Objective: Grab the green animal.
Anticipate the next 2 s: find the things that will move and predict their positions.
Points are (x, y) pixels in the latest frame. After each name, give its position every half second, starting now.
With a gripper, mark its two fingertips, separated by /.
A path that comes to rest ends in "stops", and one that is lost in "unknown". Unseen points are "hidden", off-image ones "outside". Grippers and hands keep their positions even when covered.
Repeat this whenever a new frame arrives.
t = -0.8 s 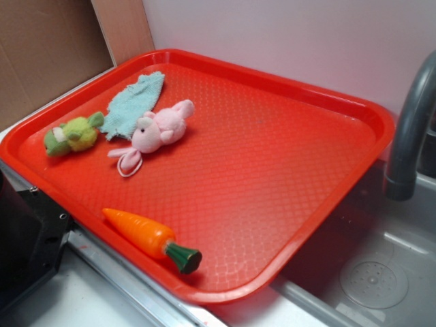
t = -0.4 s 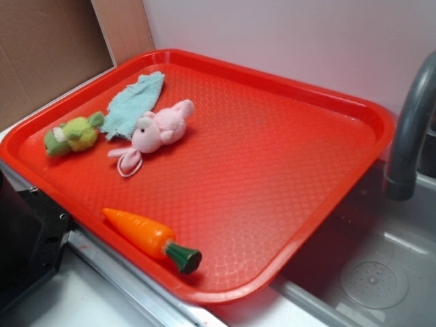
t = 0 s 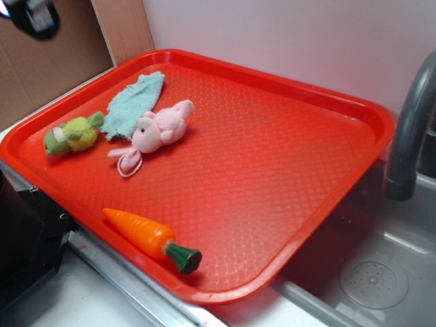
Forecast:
robot's right gripper: (19, 17)/(50, 32) (53, 67)/(78, 91) (60, 99)/(84, 125) (68, 125)/(89, 152) (71, 131)/(86, 152)

